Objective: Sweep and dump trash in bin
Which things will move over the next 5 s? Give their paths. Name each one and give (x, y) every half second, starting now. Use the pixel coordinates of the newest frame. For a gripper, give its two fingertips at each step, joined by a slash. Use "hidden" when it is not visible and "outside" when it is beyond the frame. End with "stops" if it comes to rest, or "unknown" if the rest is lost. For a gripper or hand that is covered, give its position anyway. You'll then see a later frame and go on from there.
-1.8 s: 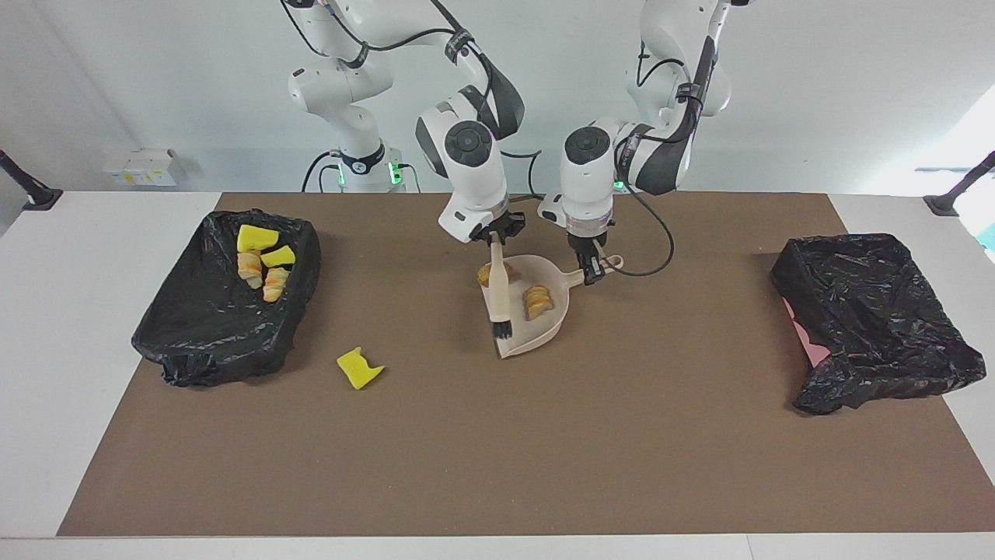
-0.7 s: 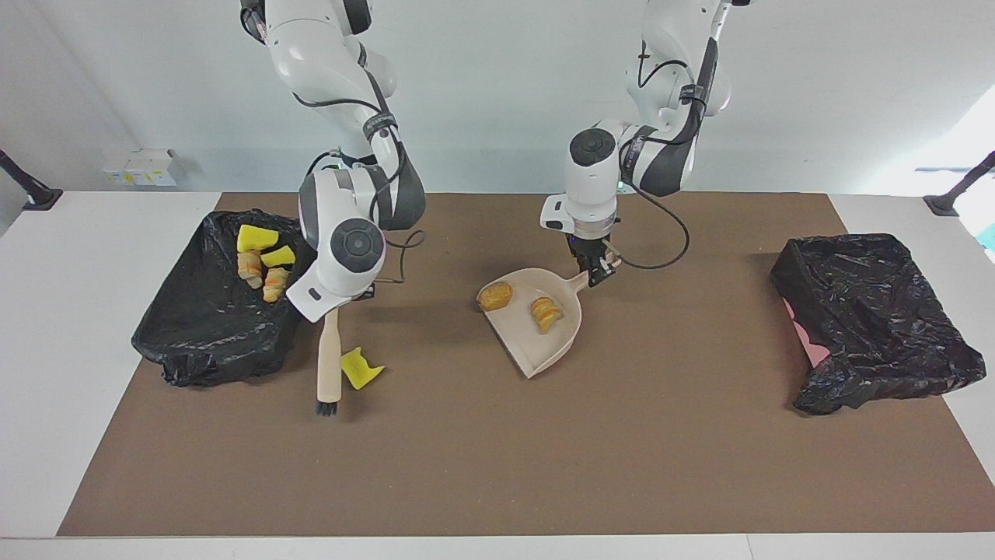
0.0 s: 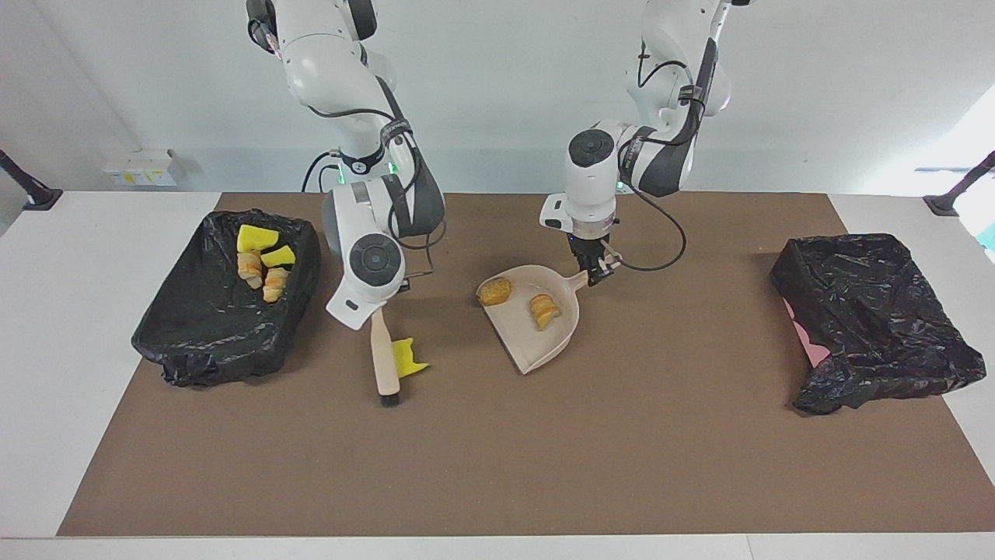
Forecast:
beige hand brush: (382, 353) (472, 326) (503, 307) (503, 288) (506, 268) (520, 249) (542, 230) (554, 216) (552, 208) (548, 204) (541, 206)
beige dustpan: (535, 314) (533, 310) (532, 304) (530, 302) (533, 305) (539, 310) (550, 320) (560, 333) (589, 336) (635, 332) (718, 314)
yellow sponge piece: (404, 358) (485, 335) (509, 328) (513, 309) (514, 294) (526, 288) (543, 290) (549, 294) (574, 293) (620, 286) (711, 272)
brown bread roll: (494, 291) (496, 286) (496, 278) (496, 273) (497, 276) (503, 283) (513, 294) (521, 308) (547, 306) (592, 298) (680, 281)
small striped croissant: (543, 311) (541, 306) (540, 301) (539, 300) (542, 303) (549, 309) (558, 318) (567, 330) (596, 332) (640, 328) (722, 314)
robot's left gripper: (584, 275)/(592, 285) (584, 273)/(591, 283) (586, 272)/(592, 282) (586, 273)/(591, 284) (586, 274)/(592, 285) (591, 280)/(598, 290) (602, 286)/(609, 296) (611, 297)/(619, 307) (631, 300)/(640, 311) (690, 292)/(700, 305) (783, 281)/(793, 295)
robot's right gripper: (366, 296)/(378, 294) (450, 278)/(461, 275) (486, 256)/(496, 253) (484, 239)/(496, 236) (490, 223)/(501, 221) (509, 205)/(519, 203) (528, 187)/(538, 185) (542, 177)/(552, 175) (545, 171)/(555, 169) (542, 167)/(552, 167) (532, 173)/(542, 172)

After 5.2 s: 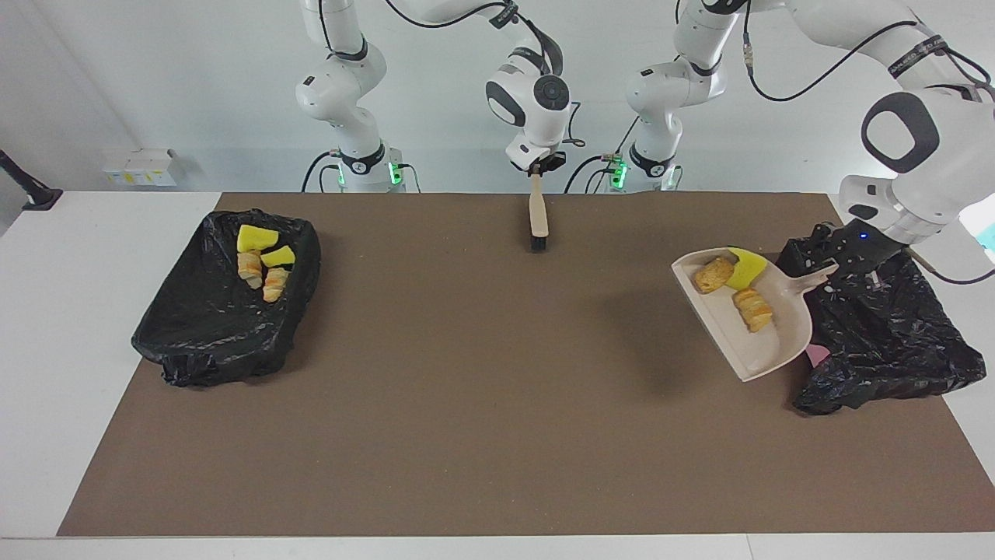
beige dustpan: (749, 308) (838, 281) (889, 283) (929, 278) (948, 281) (966, 275) (959, 272) (959, 260) (916, 264) (824, 281) (754, 295)
yellow sponge piece: (746, 268) (831, 245) (879, 244) (917, 239) (909, 250) (918, 250) (899, 257) (881, 286) (890, 288) stops
brown bread roll: (714, 275) (799, 248) (846, 253) (885, 251) (862, 271) (831, 275) stops
small striped croissant: (752, 310) (839, 282) (896, 280) (939, 278) (911, 294) (872, 310) (863, 314) stops
robot's left gripper: (808, 277)/(819, 291) (893, 253)/(905, 265) (960, 245)/(973, 257) outside outside outside outside outside outside (873, 212)/(890, 221) (786, 224)/(803, 231)
robot's right gripper: (531, 174)/(540, 174) (528, 180)/(537, 180) (523, 185)/(533, 184) (519, 194)/(541, 194) (487, 187)/(527, 188) (389, 170)/(434, 170) (303, 166)/(355, 175) (254, 177)/(310, 188) (255, 175)/(311, 186) (253, 174)/(308, 186) (241, 174)/(298, 184)

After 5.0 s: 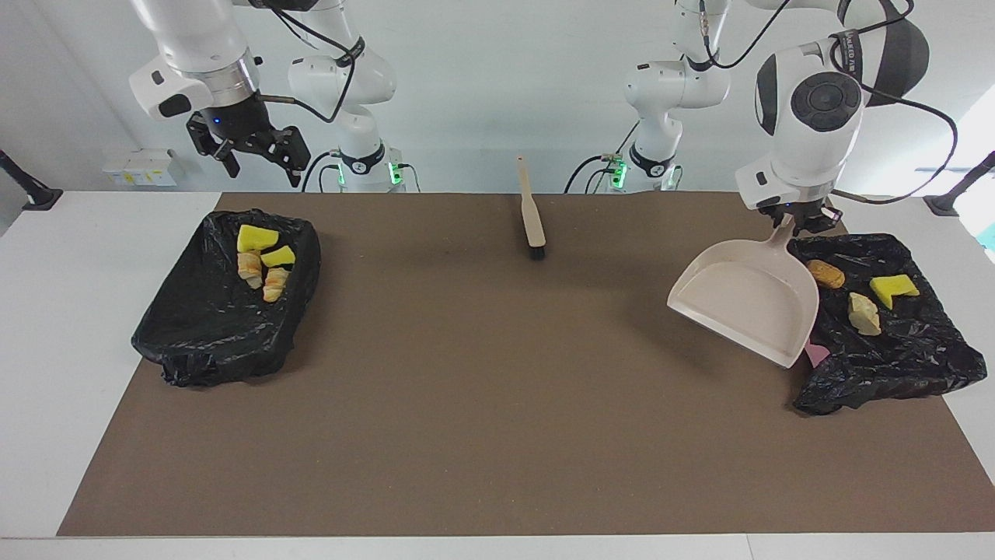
beige dustpan: (749, 296) (691, 299) (626, 302) (577, 328) (554, 348) stops
robot's left gripper: (781, 225)/(798, 231) (699, 228)/(716, 231) (622, 234)/(638, 236) (570, 268)/(585, 270) (540, 294)/(554, 294) (539, 301)/(582, 299) (609, 320)/(655, 315) (695, 312)/(744, 307) (730, 289)/(781, 288) (731, 263)/(781, 263) (746, 229)/(798, 227)

